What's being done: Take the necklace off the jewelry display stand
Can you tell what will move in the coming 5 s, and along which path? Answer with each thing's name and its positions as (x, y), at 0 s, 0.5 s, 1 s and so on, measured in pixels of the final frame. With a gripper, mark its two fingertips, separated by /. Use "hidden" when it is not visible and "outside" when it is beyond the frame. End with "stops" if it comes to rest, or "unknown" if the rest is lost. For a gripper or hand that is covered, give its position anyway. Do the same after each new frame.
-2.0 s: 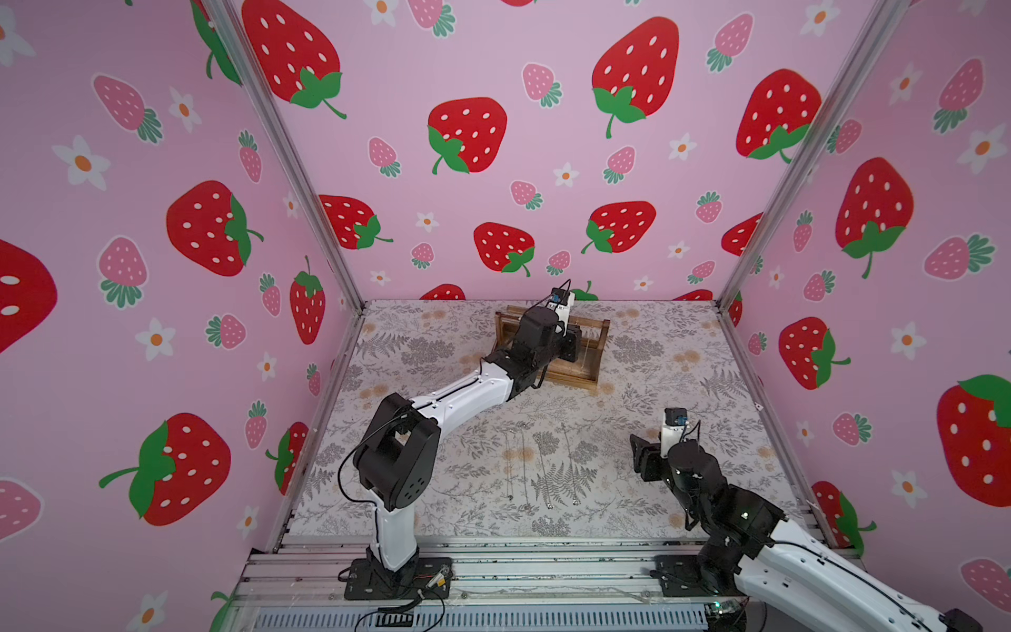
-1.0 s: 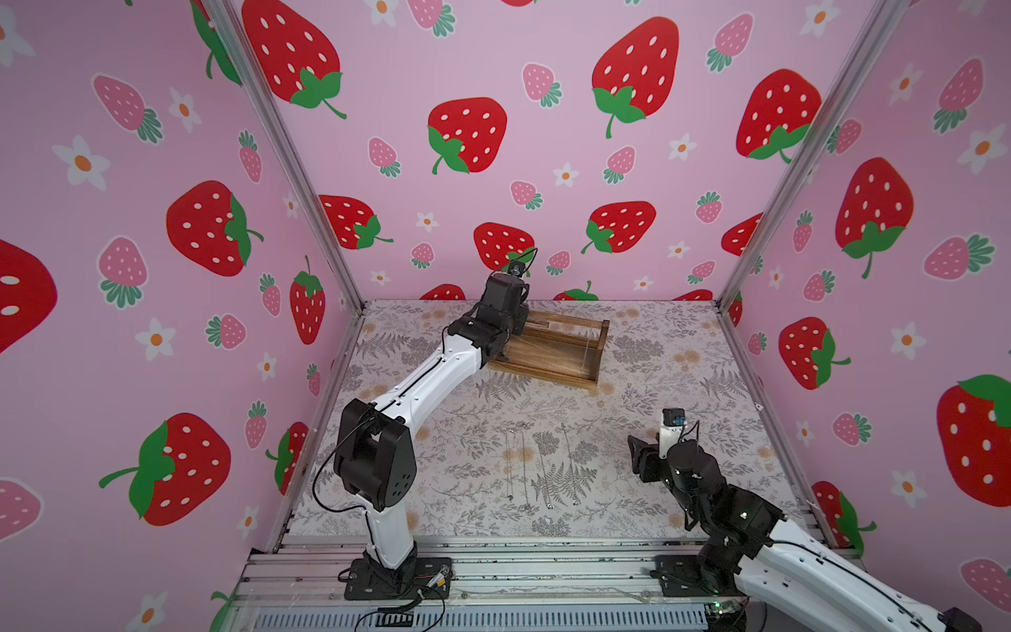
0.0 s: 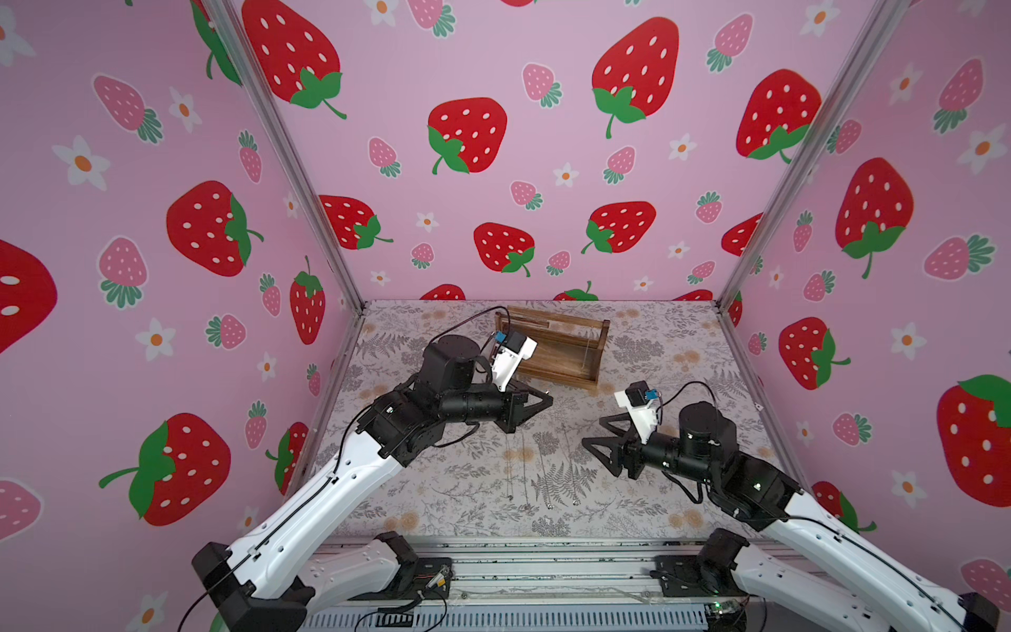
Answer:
thin chain necklace: (550, 434) (567, 460) (571, 470) (572, 474) (568, 472) (567, 472) (565, 472) (568, 472) (580, 481) (592, 495) (597, 495)
robot's left gripper: (552, 402)/(553, 402) (571, 431)/(571, 432) (579, 440)/(579, 440) (580, 441)/(581, 441) (575, 436)/(575, 436) (575, 436)/(575, 436) (573, 435)/(574, 435) (543, 429)/(555, 438) (528, 437)/(541, 446) stops
robot's right gripper: (584, 442)/(599, 422) (579, 457)/(585, 430) (569, 465)/(574, 439) (562, 463)/(565, 444) (566, 448)/(568, 440) (564, 446)/(566, 439) (565, 443)/(565, 442) (570, 441)/(570, 440) (584, 455)/(585, 455) (599, 470)/(599, 470) (602, 473)/(603, 473)

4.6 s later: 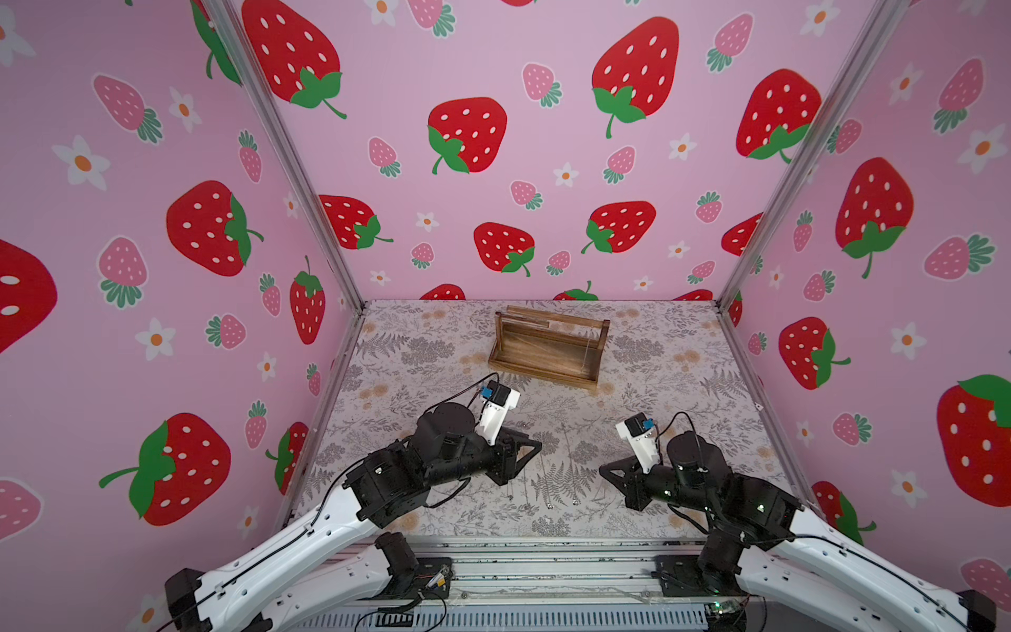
thin chain necklace: (594, 498) (598, 495) (599, 491) (596, 486) (594, 482) (592, 477) stops
robot's right gripper: (600, 471)/(600, 471) (603, 473)/(603, 473) (600, 459)/(600, 459) (593, 445)/(593, 445) (586, 440)/(586, 440) stops

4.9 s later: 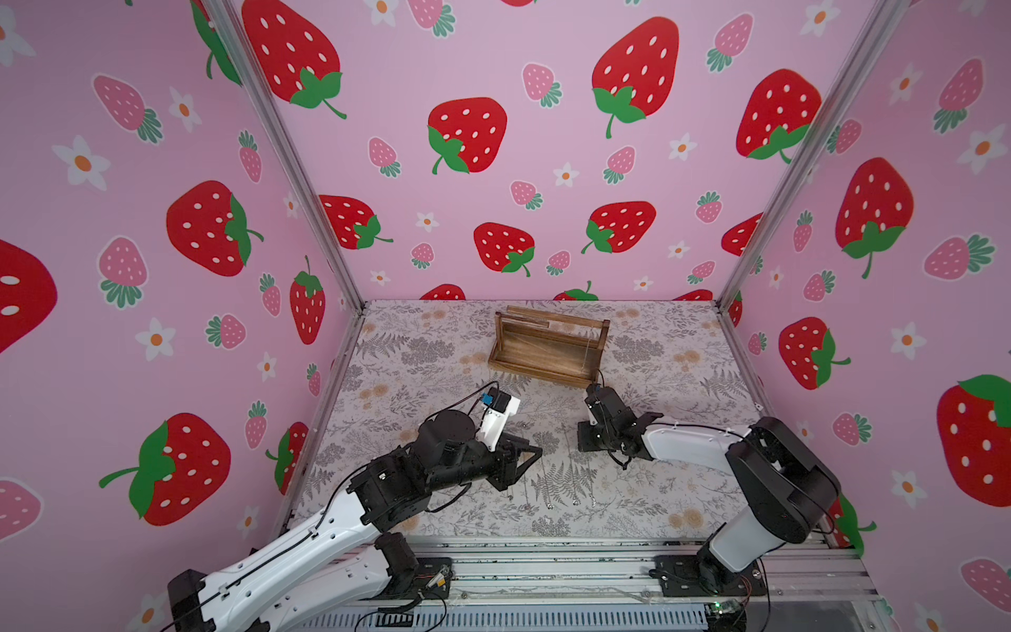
robot's left gripper: (529, 444)/(541, 452) (529, 444)/(540, 453) (528, 444)/(540, 453) (528, 444)/(540, 453) (529, 444)/(541, 453) (530, 445)/(542, 453) (530, 445)/(542, 453) (530, 445)/(542, 453) (528, 445)/(540, 453) (532, 444)/(546, 453) (558, 425)/(569, 429)
robot's right gripper: (583, 434)/(584, 434) (582, 431)/(583, 431) (582, 430)/(584, 430) (583, 427)/(585, 427) (584, 425)/(587, 425) (586, 424)/(589, 424) (591, 429)/(597, 428) (592, 424)/(598, 423) (581, 417)/(586, 417) (608, 418)/(613, 418) (601, 441)/(612, 439)

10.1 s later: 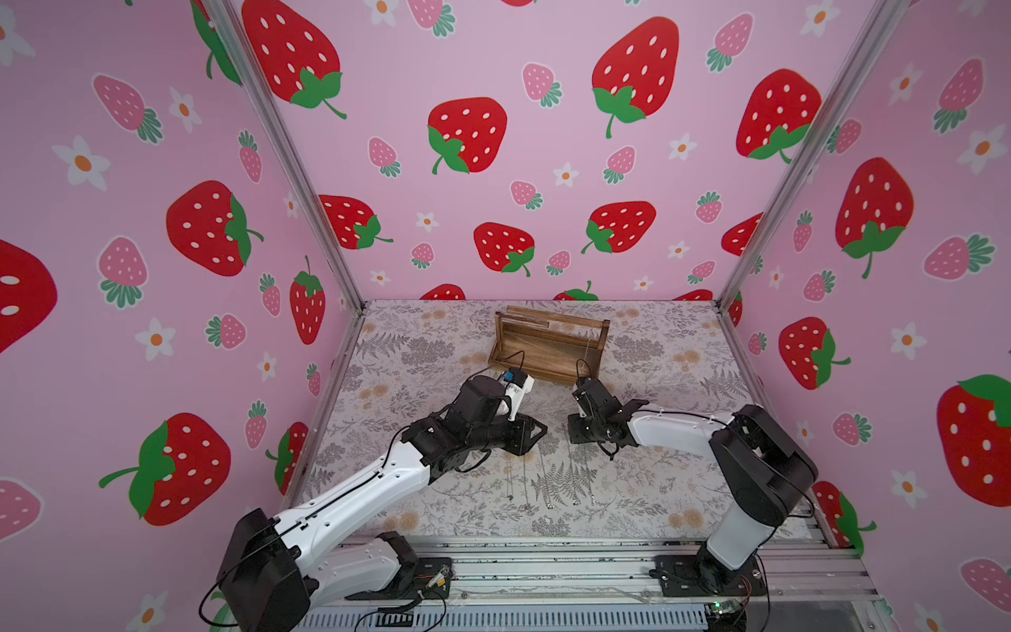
thin chain necklace: (589, 344) (589, 344) (589, 344) (589, 344) (589, 344) (590, 344) (591, 344) (591, 344) (591, 344) (576, 341) (543, 333)
robot's left gripper: (536, 426)/(546, 430) (537, 426)/(548, 431) (563, 406)/(574, 409) (574, 367)/(585, 370) (578, 346)/(588, 350) (585, 335)/(594, 339) (588, 327)/(597, 330) (590, 329)/(598, 332) (594, 328)/(597, 329) (590, 327)/(591, 327) (538, 305)/(539, 305)
robot's right gripper: (579, 430)/(586, 429) (597, 427)/(605, 426) (625, 422)/(635, 422) (648, 417)/(659, 419) stops

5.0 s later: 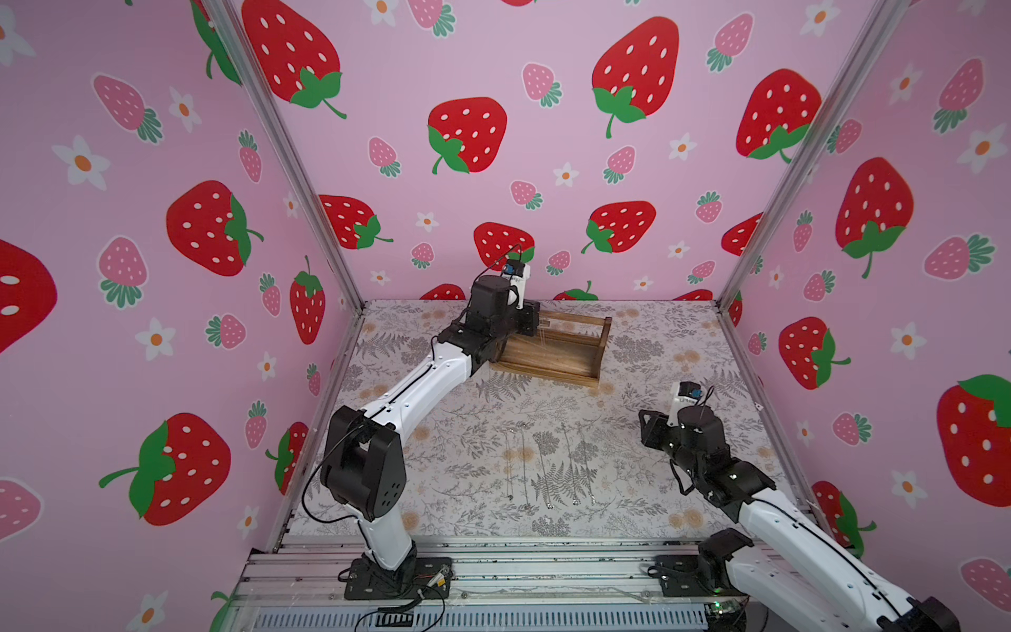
thin chain necklace: (543, 333) (502, 339) (523, 405) (541, 449) (552, 475) (559, 482) (561, 486) (562, 487) (567, 485) (591, 475) (611, 477)
robot's left gripper: (538, 305)/(539, 305) (492, 308)/(493, 308) (525, 378)/(525, 378) (545, 423)/(545, 423) (554, 445)/(554, 445) (564, 455)/(564, 455) (570, 457)/(571, 458) (571, 456)/(571, 456) (559, 448)/(569, 459) (530, 440)/(542, 452) (527, 444)/(540, 456)
robot's right gripper: (649, 415)/(659, 418) (640, 419)/(650, 421) (614, 414)/(624, 413) (577, 461)/(583, 449) (557, 478)/(561, 461) (562, 481)/(564, 462) (562, 477)/(564, 459) (565, 466)/(565, 465) (573, 459)/(573, 458) (601, 442)/(602, 442) (625, 450)/(625, 449)

